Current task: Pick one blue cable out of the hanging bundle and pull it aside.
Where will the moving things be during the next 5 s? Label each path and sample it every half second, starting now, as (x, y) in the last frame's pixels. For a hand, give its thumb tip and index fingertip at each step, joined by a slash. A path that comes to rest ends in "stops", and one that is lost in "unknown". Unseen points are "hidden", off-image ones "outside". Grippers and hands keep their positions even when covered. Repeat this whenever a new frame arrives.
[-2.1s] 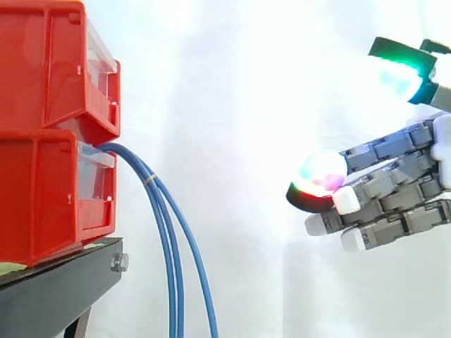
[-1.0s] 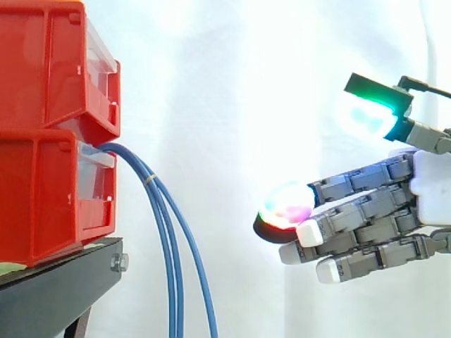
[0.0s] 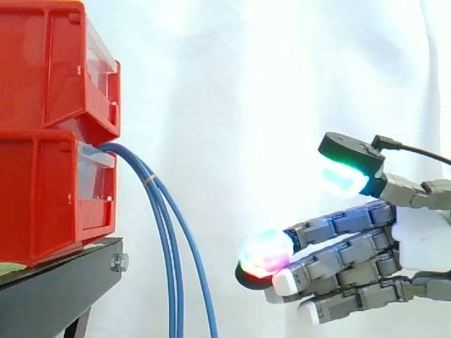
blue cable: (185, 224) (185, 224) (185, 224) (185, 224) (185, 224) (185, 224) (185, 224) (183, 224) (182, 224) (184, 223) (198, 215)
blue cable with yellow tie: (163, 231) (163, 231) (163, 231) (163, 231) (163, 231) (163, 231) (163, 231) (163, 231) (163, 231) (166, 229) (185, 222)
blue cable: (171, 228) (171, 228) (171, 228) (171, 228) (171, 228) (171, 228) (171, 228) (171, 228) (170, 228) (173, 227) (191, 219)
five-fingered robot hand: (317, 170)/(245, 258) (283, 187)/(211, 270) (244, 223)/(159, 311) (231, 241)/(141, 334) (216, 225)/(122, 321) (201, 210)/(103, 308) (186, 194)/(85, 296) (189, 191)/(96, 289) (191, 190)/(106, 280) (187, 190)/(110, 263) (185, 194)/(133, 244)

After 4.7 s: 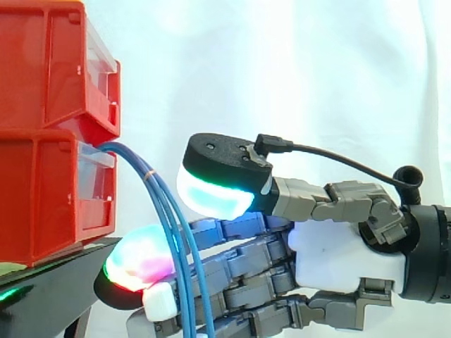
blue cable: (185, 223) (206, 210) (214, 203) (223, 196) (229, 190) (228, 191) (227, 191) (228, 190) (232, 186) (239, 183) (240, 182)
blue cable with yellow tie: (168, 228) (196, 218) (205, 211) (214, 203) (220, 197) (219, 198) (218, 198) (225, 194) (223, 193) (225, 189) (226, 189)
blue cable: (175, 226) (202, 214) (210, 207) (219, 199) (225, 194) (224, 194) (222, 195) (226, 193) (225, 192) (228, 189) (229, 188)
five-fingered robot hand: (185, 189)/(113, 256) (186, 197)/(147, 235) (190, 172)/(151, 216) (193, 146)/(155, 197) (195, 126)/(157, 181) (190, 127)/(154, 177) (184, 129)/(151, 174) (185, 124)/(152, 166) (185, 106)/(156, 159) (180, 121)/(159, 156) (180, 121)/(160, 156)

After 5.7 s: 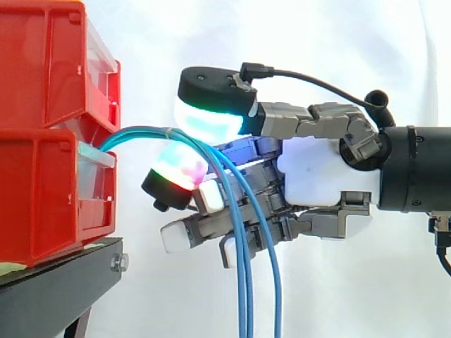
blue cable: (241, 180) (241, 179) (242, 178) (242, 177) (243, 175) (242, 182) (203, 209) (188, 214) (185, 211) (196, 210) (205, 206)
blue cable with yellow tie: (227, 190) (227, 190) (226, 189) (226, 188) (225, 188) (224, 193) (192, 216) (179, 218) (175, 216) (182, 219) (191, 214)
blue cable: (230, 188) (231, 187) (231, 186) (232, 185) (233, 183) (234, 188) (199, 213) (185, 217) (181, 214) (191, 214) (204, 209)
five-fingered robot hand: (180, 120)/(162, 155) (180, 117)/(161, 153) (179, 115)/(160, 151) (179, 113)/(159, 150) (180, 111)/(159, 148) (184, 115)/(160, 155) (171, 133)/(140, 198) (158, 122)/(122, 192) (144, 105)/(109, 169) (143, 133)/(118, 177) (152, 137)/(131, 180)

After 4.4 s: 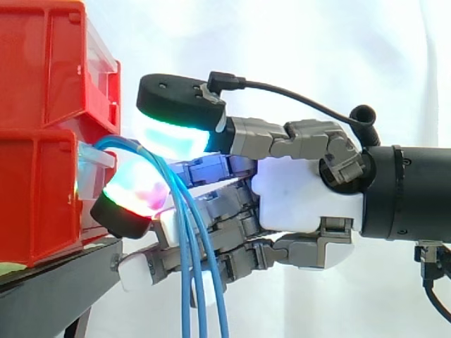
blue cable: (194, 211) (206, 206) (202, 207) (203, 204) (203, 214) (207, 215) (203, 214) (198, 214) (198, 208) (207, 200) (218, 191)
blue cable with yellow tie: (180, 220) (190, 214) (196, 216) (203, 211) (201, 218) (207, 219) (204, 217) (196, 218) (195, 215) (200, 208) (211, 198)
blue cable: (187, 215) (204, 208) (202, 211) (205, 208) (203, 216) (207, 217) (204, 216) (198, 216) (198, 210) (206, 202) (216, 194)
five-fingered robot hand: (141, 132)/(114, 176) (152, 135)/(131, 179) (153, 146)/(130, 186) (156, 135)/(133, 183) (169, 164)/(160, 220) (172, 173)/(170, 234) (168, 164)/(158, 234) (163, 151)/(145, 226) (156, 123)/(134, 203) (153, 130)/(134, 182) (167, 137)/(141, 167)

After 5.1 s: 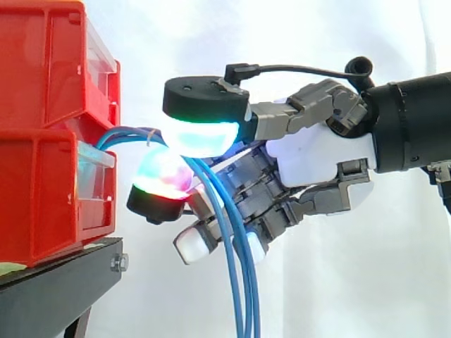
blue cable: (221, 189) (238, 178) (255, 167) (254, 166) (250, 169) (247, 173) (254, 167) (251, 168) (249, 167) (247, 166) (246, 164)
blue cable with yellow tie: (213, 196) (227, 186) (241, 175) (242, 175) (239, 178) (235, 182) (229, 183) (221, 184) (215, 184) stops
blue cable: (218, 192) (228, 186) (238, 180) (245, 175) (246, 175) (243, 177) (253, 169) (250, 170) (248, 169) stops
five-fingered robot hand: (171, 138)/(142, 165) (169, 126)/(153, 156) (167, 115)/(164, 148) (170, 107)/(169, 141) (178, 114)/(170, 142) (189, 131)/(169, 149) (189, 99)/(175, 144) (186, 116)/(174, 142) (191, 120)/(172, 139) (191, 115)/(171, 139) (191, 110)/(170, 138)

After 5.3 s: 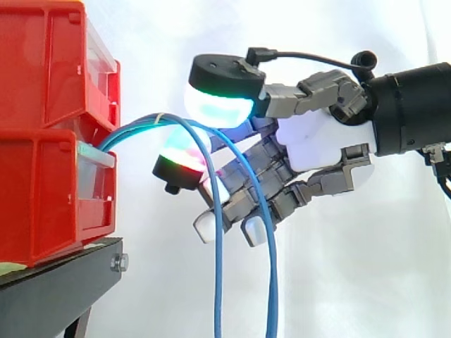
blue cable: (245, 163) (243, 166) (237, 171) (241, 172) (266, 158) (292, 144) (287, 146) (284, 148) (280, 158) (272, 171) (259, 184)
blue cable with yellow tie: (214, 180) (215, 181) (210, 187) (207, 193) (191, 199) (174, 206) (180, 204) (180, 204) (177, 206) (169, 209) (151, 217)
blue cable: (245, 166) (242, 169) (235, 175) (219, 188) (197, 204) (175, 221) (116, 231) (109, 232) (110, 232) (113, 232) (120, 232)
five-fingered robot hand: (191, 107)/(169, 138) (180, 104)/(167, 141) (181, 120)/(163, 146) (194, 129)/(163, 147) (207, 112)/(184, 134) (221, 96)/(204, 121) (218, 86)/(206, 125) (213, 93)/(207, 127) (215, 110)/(209, 140) (215, 130)/(207, 157) (209, 148)/(199, 175)

